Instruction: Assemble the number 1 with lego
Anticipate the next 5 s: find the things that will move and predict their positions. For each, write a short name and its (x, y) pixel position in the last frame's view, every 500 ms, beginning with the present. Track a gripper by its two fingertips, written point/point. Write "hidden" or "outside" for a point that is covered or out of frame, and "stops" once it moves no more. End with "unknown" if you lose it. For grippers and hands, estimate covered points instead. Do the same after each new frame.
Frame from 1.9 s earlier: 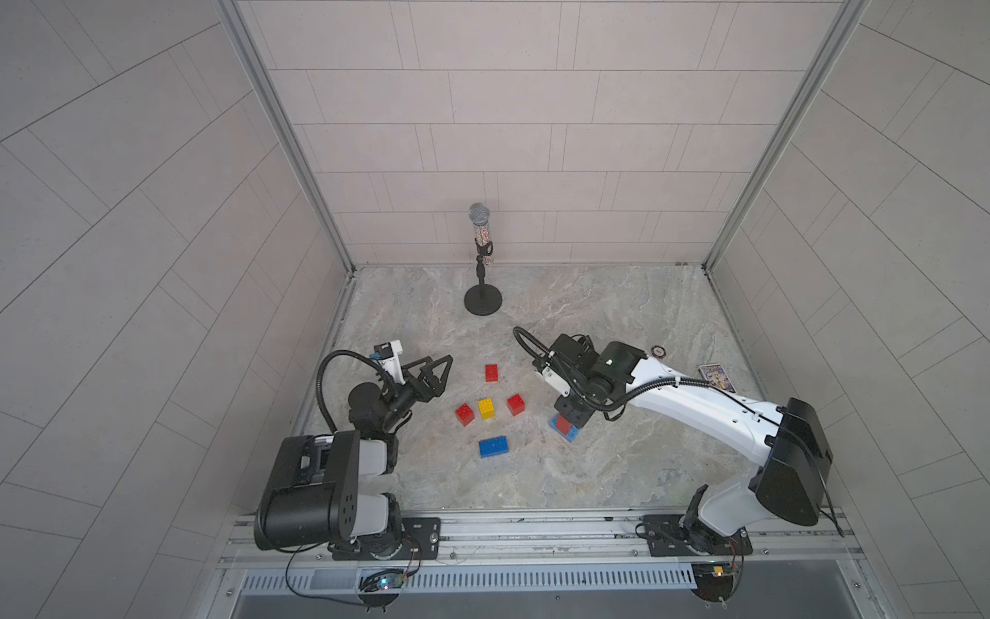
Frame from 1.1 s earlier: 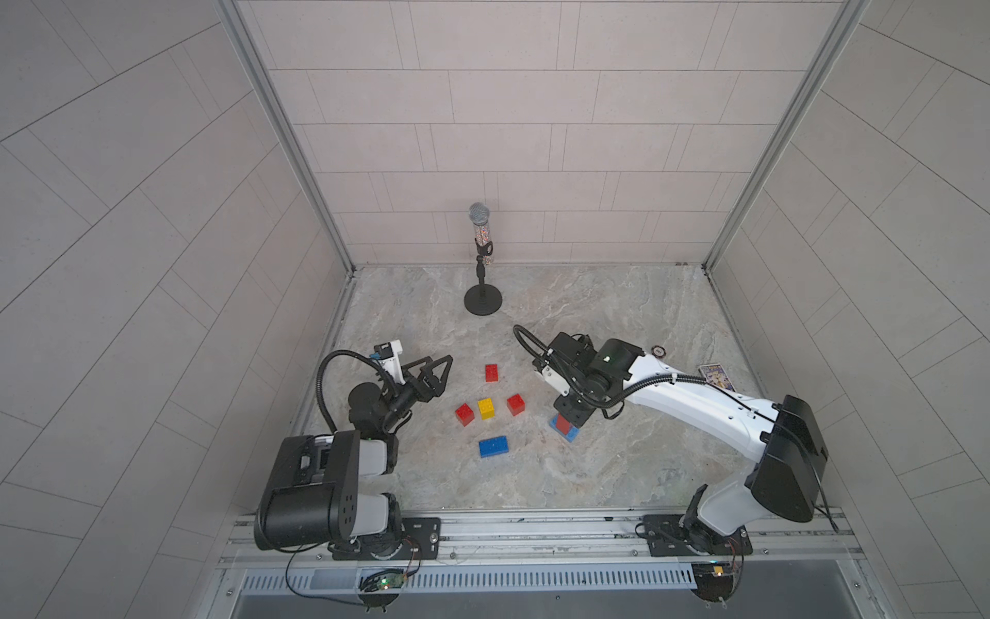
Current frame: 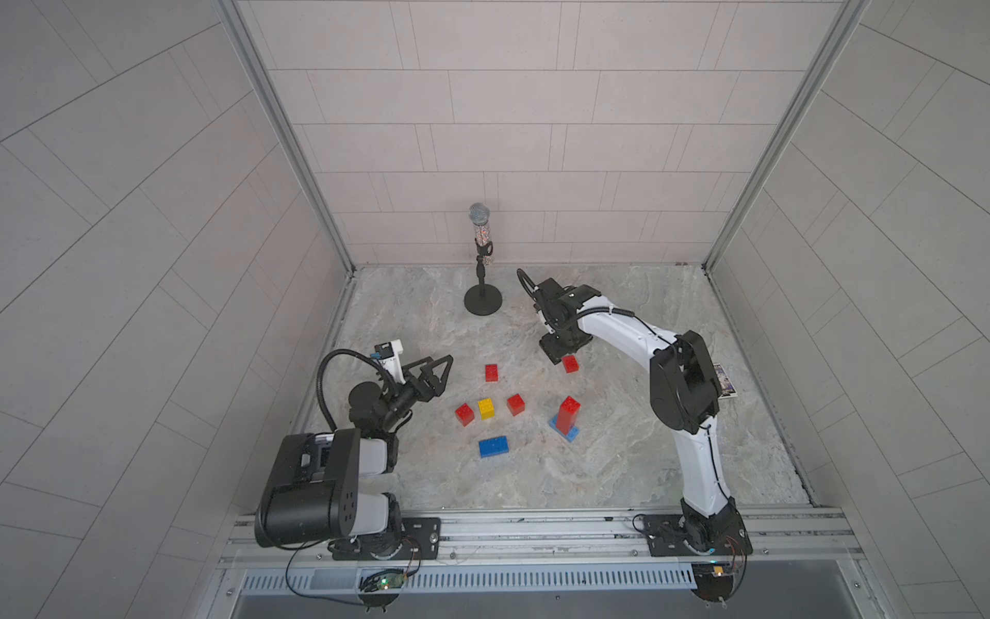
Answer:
right gripper: (552, 359)/(577, 347) (562, 364)/(586, 353) (565, 366)/(582, 358) (571, 364)/(588, 356) (577, 372)/(594, 369) (569, 395)/(585, 408) (563, 398)/(578, 410) stops

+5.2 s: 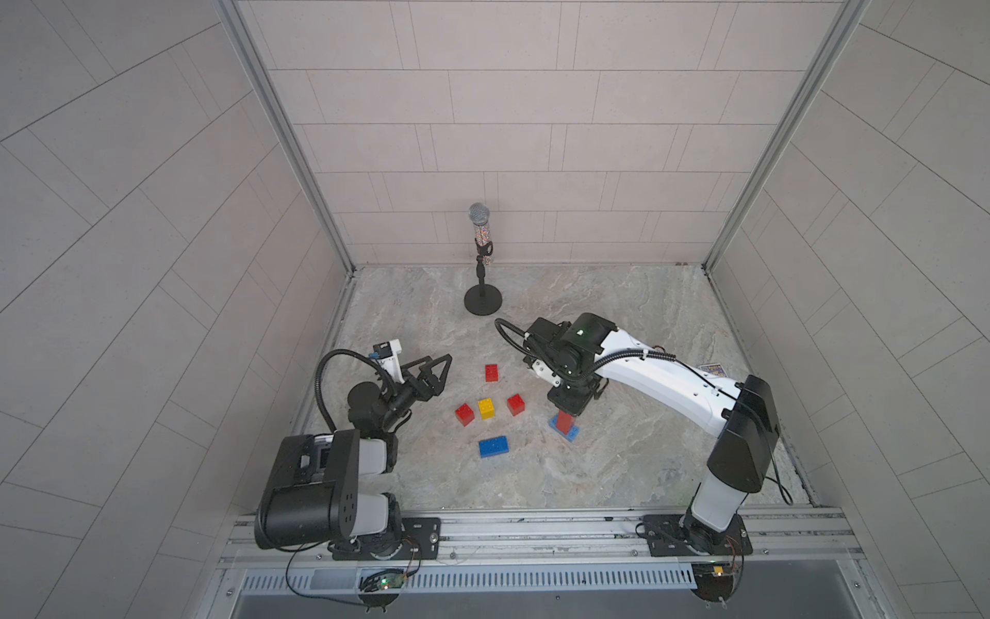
red and blue lego stack: (565, 424) (565, 424) (565, 424) (565, 423) (565, 422) (565, 421) (567, 416) (574, 402) stops
right gripper: (560, 395)/(577, 405) (559, 394)/(576, 405) (559, 394)/(576, 405) (560, 395)/(577, 406) (559, 397)/(576, 408) (560, 397)/(577, 407) (563, 389)/(582, 401) (568, 378)/(591, 393) (515, 409)/(538, 398) (504, 409)/(524, 399) (504, 413)/(523, 413)

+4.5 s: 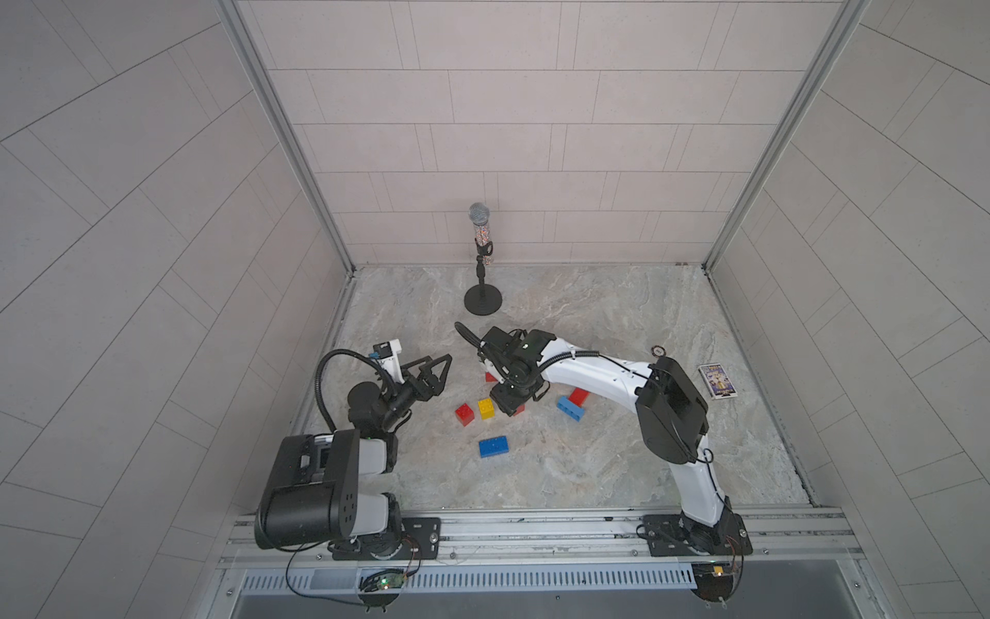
right gripper: (504, 409)/(524, 399) (504, 413)/(523, 413) (504, 418)/(522, 426) (496, 438)/(514, 440) (491, 445)/(509, 444) (489, 448)/(507, 444) (489, 448)/(507, 443) (489, 446)/(507, 442) (488, 445)/(507, 440) stops

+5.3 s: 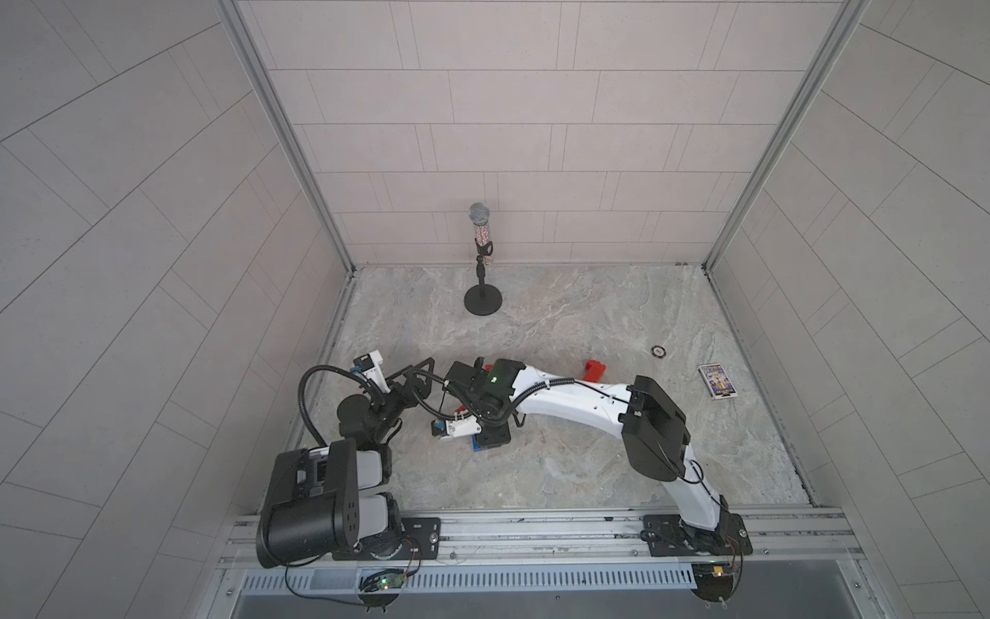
red lego brick: hidden hidden (487, 433) hidden hidden (518, 429) stops
long blue lego brick: (487, 441) (486, 439) (487, 436) hidden (518, 435) stops
right gripper: (481, 438)/(500, 433) (478, 435)/(497, 432) (481, 430)/(500, 429) (509, 435)/(527, 435) (502, 430)/(524, 430) (482, 420)/(508, 420) (478, 412)/(503, 412) (481, 412)/(499, 412) (493, 416)/(512, 416) (518, 426)/(537, 426) (517, 427)/(535, 427)

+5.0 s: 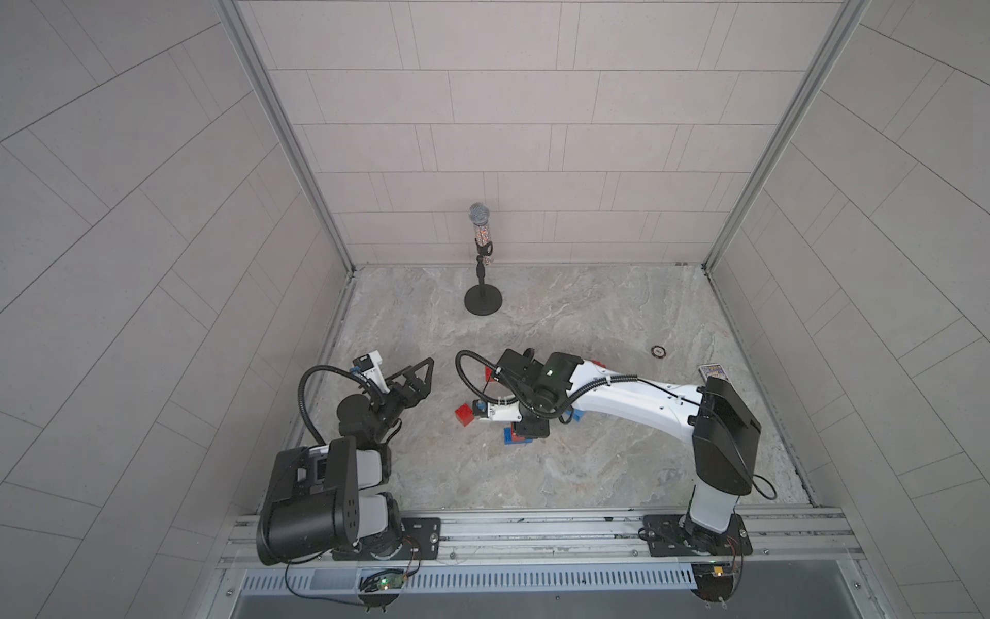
right gripper: (517, 427)/(535, 427) (513, 425)/(531, 425) (508, 424)/(527, 424) (505, 424)/(524, 424) (504, 426)/(523, 426) (503, 425)/(522, 425) (507, 423)/(525, 423) (499, 416)/(525, 419) (464, 407)/(487, 420) (453, 409)/(473, 423) (455, 413)/(471, 424)

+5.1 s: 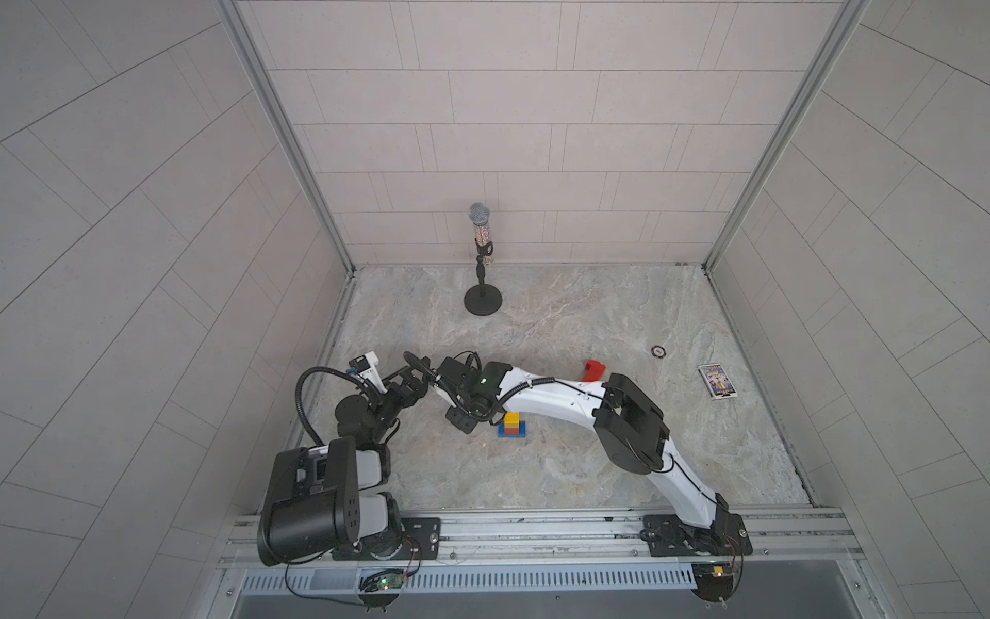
red lego brick: hidden hidden (507, 393) (515, 406) (517, 410) (512, 410) (509, 410) (504, 411) (497, 412) (496, 414) (501, 420)
right gripper: (455, 413)/(470, 424) (467, 409)/(483, 419) (504, 393)/(523, 399) (511, 406)/(529, 410) (512, 410)/(531, 412) (507, 410)/(526, 412) (503, 410)/(522, 411) (498, 411)/(517, 410) (491, 411)/(510, 410) (493, 417)/(513, 417) (508, 434)/(531, 433)

